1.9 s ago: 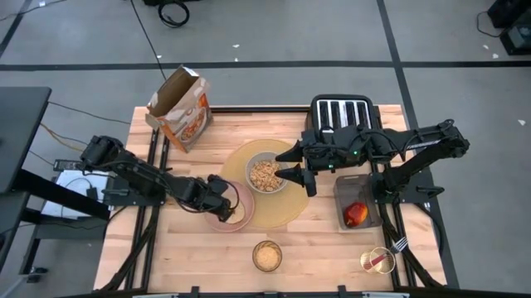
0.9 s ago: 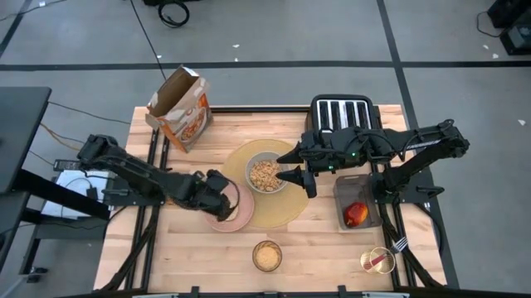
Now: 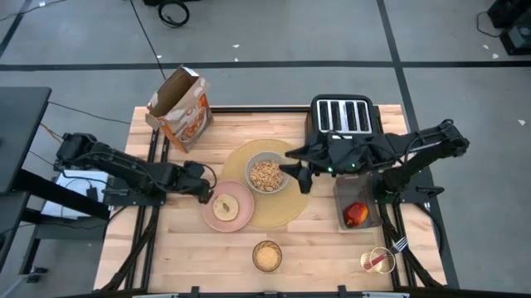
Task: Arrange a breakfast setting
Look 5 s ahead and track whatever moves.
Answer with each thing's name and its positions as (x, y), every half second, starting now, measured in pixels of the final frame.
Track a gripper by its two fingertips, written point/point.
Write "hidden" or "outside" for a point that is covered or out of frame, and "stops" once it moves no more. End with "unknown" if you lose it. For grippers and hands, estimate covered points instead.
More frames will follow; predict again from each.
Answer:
robot's left gripper: (197, 184)/(204, 188) (211, 180)/(215, 186) (212, 176)/(213, 184) (209, 175)/(209, 184) (210, 175)/(209, 184) (210, 180)/(208, 195) (210, 186)/(204, 205) (207, 193)/(199, 212) stops
robot's right gripper: (278, 167)/(284, 155) (260, 163)/(264, 151) (237, 176)/(246, 168) (225, 197)/(237, 193) (223, 200)/(234, 196) (219, 203)/(230, 197) stops

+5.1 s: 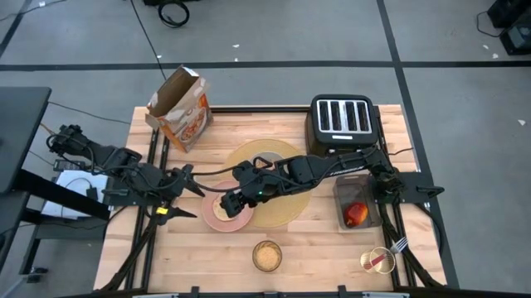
amber drinking cup: (267, 256) (267, 256) (267, 256) (267, 256) (267, 256) (267, 256) (267, 256) (268, 253) (277, 222) (288, 162) (287, 131)
robot's left gripper: (205, 197)/(197, 217) (200, 192)/(190, 212) (190, 215)/(179, 233) (199, 238)/(193, 260) (227, 236)/(226, 256) (241, 232)/(241, 251) (239, 237)/(241, 255) (239, 237)/(240, 255) (233, 236)/(234, 253) (237, 197)/(244, 211) (241, 164)/(249, 176)
robot's right gripper: (220, 205)/(231, 200) (236, 196)/(246, 186) (255, 210)/(259, 195) (286, 240)/(292, 225) (276, 244)/(285, 234) (271, 249)/(278, 236) (271, 254)/(277, 242) (272, 248)/(274, 245) (281, 226)/(281, 225) (294, 143)/(295, 143) (294, 122)/(294, 122)

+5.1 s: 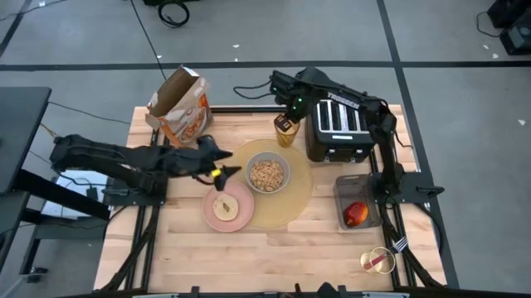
robot's left gripper: (234, 155)/(242, 168) (220, 142)/(228, 155) (218, 138)/(227, 151) (218, 139)/(227, 151) (218, 139)/(227, 150) (214, 138)/(222, 150) (198, 137)/(203, 150) (197, 140)/(202, 154) (198, 142)/(202, 156) stops
robot's right gripper: (293, 123)/(293, 123) (291, 126)/(291, 126) (292, 127)/(292, 127) (291, 128)/(294, 125) (287, 119)/(292, 115) (265, 159)/(266, 152) (267, 190)/(267, 183) (265, 191)/(266, 184) (264, 195)/(265, 189) (291, 195)/(294, 188) (342, 224)/(356, 211)

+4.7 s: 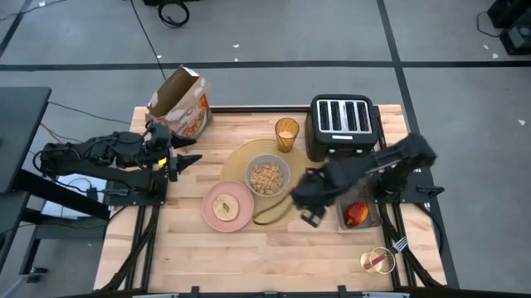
red apple: (356, 214) (356, 214) hidden hidden hidden hidden hidden (285, 173) (274, 172) (266, 171) (265, 171)
robot's left gripper: (198, 141)/(202, 156) (199, 144)/(202, 158) (207, 147)/(210, 160) (209, 144)/(214, 156) (209, 143)/(215, 155) (209, 143)/(215, 155) (235, 153)/(236, 170) (259, 154)/(261, 171) (268, 157)/(269, 172) (269, 163)/(269, 168) (269, 165)/(269, 166)
robot's right gripper: (316, 210)/(322, 200) (350, 218)/(361, 201) (370, 220)/(358, 200) (365, 222)/(350, 204) (362, 221)/(350, 204) (367, 216)/(358, 200) (325, 209)/(324, 190) (281, 182)/(283, 164) (266, 186)/(268, 168) (261, 185)/(264, 166) (261, 181)/(264, 163)

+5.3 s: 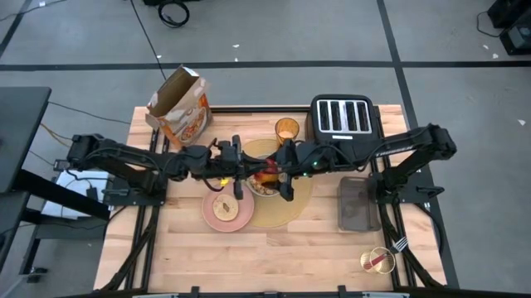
red apple: (265, 171) (250, 156) (248, 142) (247, 139) (244, 142) (245, 146) stops
robot's left gripper: (268, 165)/(268, 166) (253, 148)/(253, 149) (253, 133)/(253, 133) (251, 127)/(252, 128) (250, 134)/(251, 134) (249, 138)/(250, 139) (249, 138)/(249, 139) (245, 137)/(247, 140) (245, 132)/(249, 138) (248, 149)/(249, 158) (247, 165)/(247, 176)
robot's right gripper: (260, 182)/(264, 160) (273, 163)/(278, 141) (280, 154)/(289, 133) (283, 157)/(292, 138) (282, 150)/(293, 133) (282, 150)/(293, 133) (282, 150)/(293, 134) (282, 152)/(292, 136) (282, 156)/(292, 139) (296, 189)/(304, 173) (335, 242)/(349, 235)

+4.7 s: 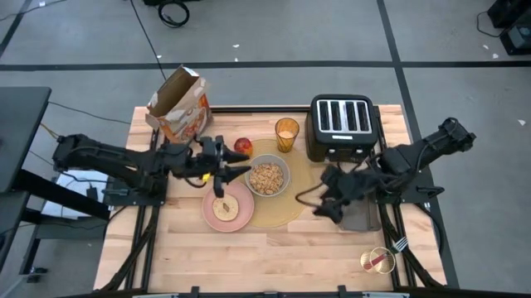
red-handled fork: (387, 253) (387, 253) (387, 253) (387, 253) (387, 253) (387, 253) (387, 253) (388, 253) (391, 252) (385, 250) (313, 227)
robot's left gripper: (250, 157)/(251, 166) (245, 174)/(244, 185) (241, 199)/(237, 211) (235, 212)/(230, 223) (239, 195)/(237, 206) (240, 191)/(239, 202) (240, 191)/(239, 202) (240, 191)/(239, 202) (240, 191)/(239, 202) (240, 193)/(239, 204) (249, 211)/(247, 223)
robot's right gripper: (311, 212)/(318, 198) (354, 267)/(370, 260) (389, 262)/(397, 245) (403, 254)/(400, 238) (398, 258)/(395, 245) (399, 261)/(395, 248) (397, 258)/(395, 249) (399, 256)/(398, 253) (402, 257)/(402, 256) (413, 256)/(413, 256) (335, 224)/(335, 224)

